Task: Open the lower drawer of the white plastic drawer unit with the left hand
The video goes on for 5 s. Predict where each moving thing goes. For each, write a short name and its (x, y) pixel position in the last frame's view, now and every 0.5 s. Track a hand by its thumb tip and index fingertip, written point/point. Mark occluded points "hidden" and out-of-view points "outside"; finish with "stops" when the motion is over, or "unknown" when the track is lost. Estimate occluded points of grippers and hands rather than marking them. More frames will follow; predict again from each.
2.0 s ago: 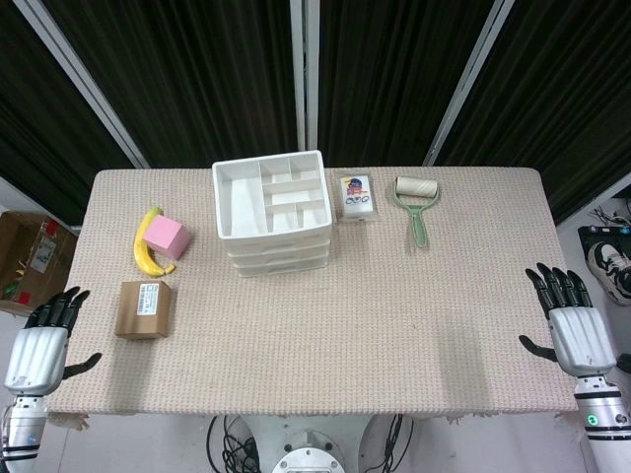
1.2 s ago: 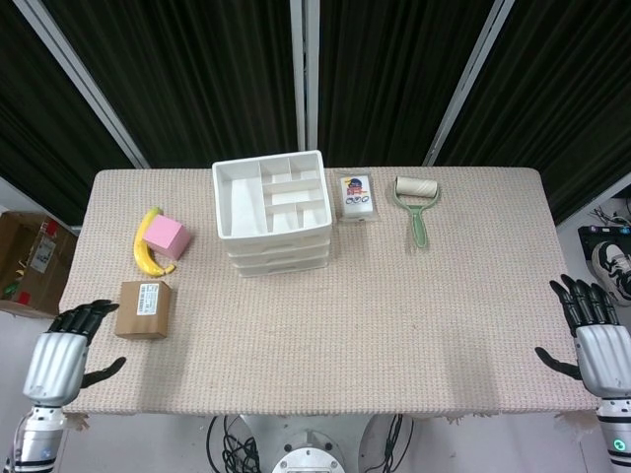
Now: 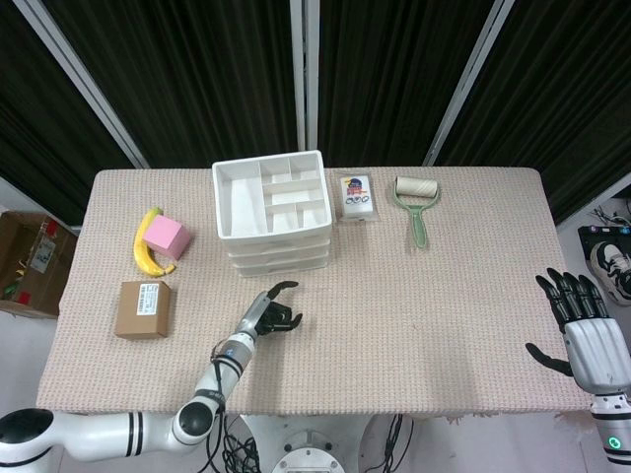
clear plastic lower drawer: (281, 246) (281, 246) (281, 246) (282, 246) (283, 250) (287, 259) (287, 259) (287, 259) (288, 262) (294, 278) (299, 291)
yellow wrapped candy: hidden hidden hidden hidden hidden (309, 258) (309, 258) (309, 258) (309, 261) (315, 275) (319, 289)
small yellow cube: hidden hidden hidden hidden hidden (290, 261) (290, 261) (290, 261) (291, 263) (298, 278) (301, 291)
red bottle cap: hidden hidden hidden hidden hidden (279, 269) (279, 269) (279, 269) (280, 272) (287, 289) (289, 303)
left robot hand: (301, 315)/(298, 284) (307, 294)/(297, 271) (303, 281)/(295, 266) (298, 277)/(298, 266) (296, 279)/(300, 269) (299, 291)/(302, 280) (308, 305)/(310, 282) (296, 299)/(301, 269) (296, 304)/(303, 274) (302, 318)/(312, 294) (301, 336)/(314, 309)

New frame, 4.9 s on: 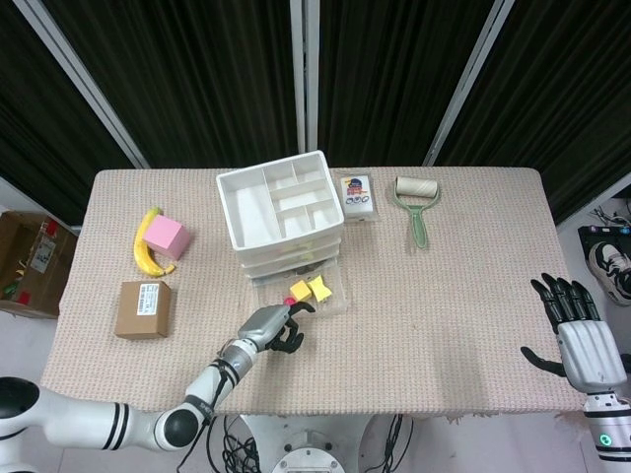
yellow wrapped candy: (319, 289) (319, 292) (319, 292) (319, 292) (319, 292) (320, 293) (320, 295) (321, 293) (330, 324) (334, 348) (331, 346)
left robot hand: (302, 335)/(314, 310) (299, 338)/(313, 305) (304, 315)/(317, 283) (309, 303)/(322, 272) (313, 306)/(330, 275) (316, 305)/(333, 278) (317, 304)/(332, 280) (318, 302)/(333, 277) (329, 332)/(347, 310) (327, 345)/(353, 316) (243, 312)/(258, 265)
right robot hand: (522, 348)/(531, 281) (522, 347)/(532, 280) (528, 349)/(539, 282) (533, 352)/(545, 284) (535, 353)/(548, 286) (536, 354)/(549, 287) (537, 355)/(551, 288) (534, 353)/(547, 286) (535, 355)/(548, 288) (537, 357)/(551, 290) (535, 353)/(549, 285)

